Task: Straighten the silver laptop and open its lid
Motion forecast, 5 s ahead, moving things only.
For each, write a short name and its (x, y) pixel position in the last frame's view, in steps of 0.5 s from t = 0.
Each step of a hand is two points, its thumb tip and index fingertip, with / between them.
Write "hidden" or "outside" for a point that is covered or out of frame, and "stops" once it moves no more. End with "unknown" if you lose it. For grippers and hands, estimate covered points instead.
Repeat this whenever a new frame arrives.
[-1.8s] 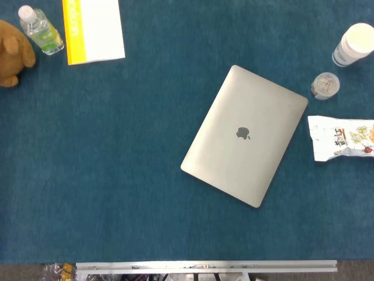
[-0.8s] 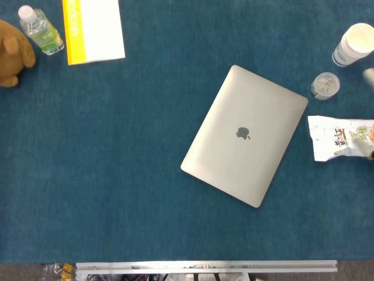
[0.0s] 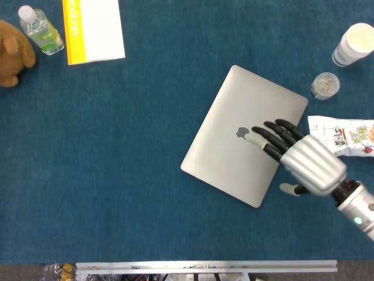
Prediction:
silver laptop: (244, 135) (244, 135) (244, 135) (244, 135) (238, 132) (229, 124) (221, 114) (217, 109) stops
left robot hand: outside outside outside outside outside outside outside outside (55, 149)/(67, 93) (74, 147)/(89, 94) (63, 149)/(78, 95)
right robot hand: (282, 186)/(245, 136) (279, 193)/(241, 152) (273, 192)/(236, 151) (270, 191)/(232, 151) (254, 190)/(216, 149) (232, 184)/(193, 143) (211, 172)/(174, 129) (212, 153)/(178, 106) (263, 125)/(241, 64) (296, 113)/(284, 45) (276, 102)/(261, 47)

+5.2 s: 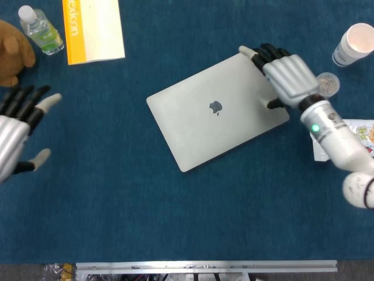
silver laptop: (217, 109) (217, 109) (217, 109) (217, 109) (217, 109) (217, 109) (217, 111) (216, 121) (215, 129) stops
left robot hand: (49, 152)/(60, 96) (14, 156)/(16, 100) (3, 158)/(2, 102) (1, 159)/(0, 103) (1, 160)/(0, 104) outside outside outside outside outside outside
right robot hand: (259, 95)/(240, 49) (232, 82)/(212, 47) (222, 77)/(205, 45) (221, 76)/(204, 46) (225, 73)/(209, 43) (227, 73)/(211, 43) (227, 76)/(211, 45) (229, 86)/(212, 55) (239, 93)/(221, 62) (247, 90)/(230, 59) (240, 91)/(223, 61)

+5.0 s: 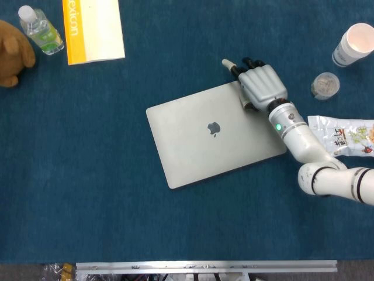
silver laptop: (215, 131) (215, 136) (216, 142) (217, 145) (217, 145) (217, 145) (217, 145) (217, 145) (217, 145) (217, 145) (214, 141)
right robot hand: (240, 91)/(223, 61) (244, 98)/(227, 69) (252, 109)/(234, 78) (259, 122)/(237, 83) (269, 140)/(241, 89) (283, 158)/(254, 111) (252, 192)/(214, 150) (226, 192)/(188, 156) (222, 191)/(184, 156) (219, 191)/(181, 156) (214, 186)/(179, 156)

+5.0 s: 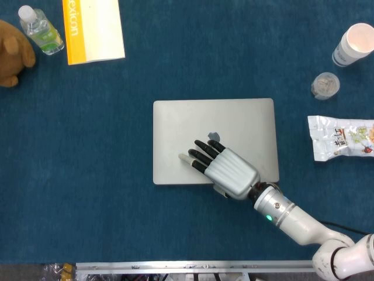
silver laptop: (214, 141) (211, 135) (210, 126) (210, 121) (209, 117) (208, 114) (208, 112) stops
left robot hand: outside outside outside outside (22, 212)/(43, 170) (54, 218)/(83, 173) (76, 213)/(107, 171) (98, 211)/(130, 171) (114, 207)/(147, 170) (125, 198)/(158, 161) (132, 191)/(163, 154)
right robot hand: (214, 186)/(179, 156) (209, 177)/(176, 153) (205, 167)/(173, 143) (204, 158)/(173, 134) (203, 152)/(172, 128) (202, 149)/(171, 124) (201, 145)/(169, 121) (200, 144)/(169, 120) (201, 144)/(169, 119) (202, 142)/(170, 116) (203, 140)/(171, 113)

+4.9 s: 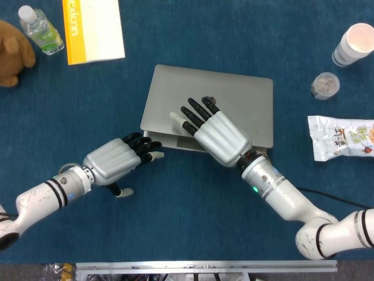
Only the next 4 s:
silver laptop: (209, 110) (209, 110) (209, 110) (210, 110) (211, 105) (213, 93) (216, 81) stops
left robot hand: (131, 191)/(163, 155) (134, 190)/(164, 154) (133, 190)/(163, 155) (133, 190)/(163, 155) (133, 190)/(164, 155) (134, 190)/(164, 155) (133, 189)/(163, 154) (120, 178)/(149, 139) (88, 148)/(111, 100)
right robot hand: (203, 140)/(171, 114) (203, 139)/(171, 113) (207, 133)/(175, 105) (215, 114)/(184, 81) (235, 79)/(207, 42) (258, 45)/(238, 13) (278, 24)/(264, 0) (281, 32)/(269, 0) (318, 50)/(308, 0)

